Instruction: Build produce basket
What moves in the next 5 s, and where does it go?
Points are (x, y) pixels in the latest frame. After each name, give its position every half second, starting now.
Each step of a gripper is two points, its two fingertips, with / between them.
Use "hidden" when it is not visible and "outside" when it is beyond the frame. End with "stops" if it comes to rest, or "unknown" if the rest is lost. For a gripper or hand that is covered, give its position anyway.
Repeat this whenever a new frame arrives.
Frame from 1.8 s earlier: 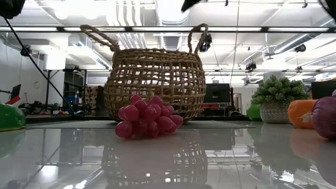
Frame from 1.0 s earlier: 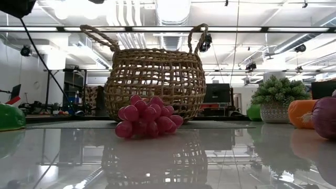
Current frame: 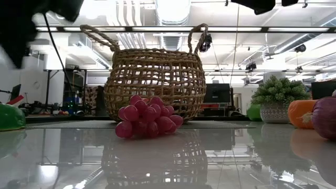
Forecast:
watermelon slice: (7, 117) (7, 117) (7, 117) (8, 117) (12, 110) (36, 70) (75, 13) hidden hidden (179, 3) (188, 4)
robot's left gripper: (15, 65)/(16, 50) outside outside outside outside (30, 62)/(29, 61) outside outside outside outside outside
robot's right gripper: outside outside/(232, 2) outside/(233, 5) outside/(232, 5) outside/(233, 5) outside/(232, 6) outside/(232, 7) outside outside outside outside

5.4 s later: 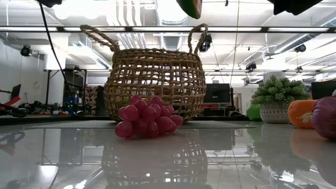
watermelon slice: (190, 4) (192, 5) (194, 7) (193, 12) (182, 13) (172, 30) (175, 56) (176, 66) (171, 77) (162, 89) (155, 98)
robot's right gripper: outside outside outside outside outside (162, 19)/(165, 19) (166, 54)/(169, 53) (164, 56)/(167, 55) (164, 59)/(170, 56) (169, 40)/(174, 38) (198, 15)/(199, 16)

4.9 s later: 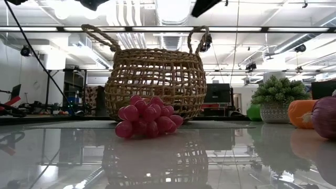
dragon fruit: hidden hidden hidden hidden hidden hidden hidden hidden (152, 7) (163, 5) (180, 2)
robot's left gripper: outside outside (81, 22)/outside outside outside outside outside outside outside outside outside
robot's right gripper: (192, 17)/(195, 17) (216, 9)/(211, 13) (225, 10)/(220, 14) (223, 20)/(218, 22) (223, 21)/(218, 22) (225, 25)/(220, 26) (225, 25)/(220, 27) (226, 26)/(220, 27) outside/(210, 6) outside/(189, 3) outside

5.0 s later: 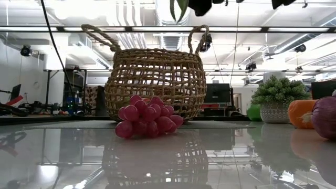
dragon fruit: (180, 2) (184, 3) (189, 4) (187, 11) (178, 27) (168, 42) (166, 50) (165, 54) (165, 59) (165, 60) (166, 61)
robot's right gripper: outside outside outside (187, 6)/(187, 6) (189, 22)/(188, 20) (181, 42)/(179, 41) (174, 48)/(171, 46) (176, 49)/(170, 44) stops

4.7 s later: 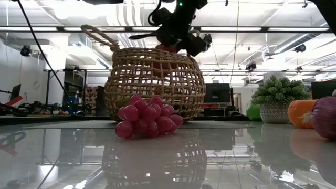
dragon fruit: (165, 61) (166, 61) (164, 62) (160, 49) (156, 46) (143, 69) (132, 88) (128, 89) (125, 89) stops
woven basket: (155, 83) (155, 83) (154, 83) (153, 82) (152, 82) (151, 82) (150, 82) (148, 81) stops
robot's left gripper: outside outside outside/(120, 0) outside/(120, 0) outside outside/(120, 0) outside/(120, 1) outside/(120, 1) outside/(120, 1) outside (144, 49)/(145, 49)
robot's right gripper: (177, 51)/(170, 45) (177, 51)/(171, 46) (176, 54)/(167, 45) (172, 39)/(168, 29) (174, 37)/(169, 26) (165, 38)/(163, 29) (164, 30)/(164, 25) (180, 36)/(181, 35) (181, 12)/(184, 14) outside outside

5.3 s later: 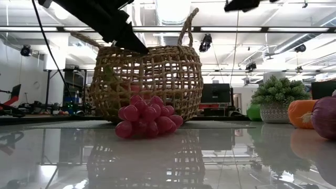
red onion bunch: (328, 118) (328, 118) (328, 118) (328, 118) (330, 118) (334, 117) (312, 108) (312, 108) (314, 108) (314, 106) (305, 60)
robot's left gripper: (146, 50)/(146, 50) (148, 39)/(148, 39) (150, 22)/(150, 22) (152, 16)/(153, 16) (153, 14)/(153, 14) (152, 17)/(152, 17) stops
robot's right gripper: (238, 2)/(226, 9) (234, 14)/(223, 22) (296, 39)/(273, 59) outside outside outside (332, 78)/(332, 78) outside/(330, 66) outside/(309, 112) outside/(318, 120) (330, 83)/(297, 90)

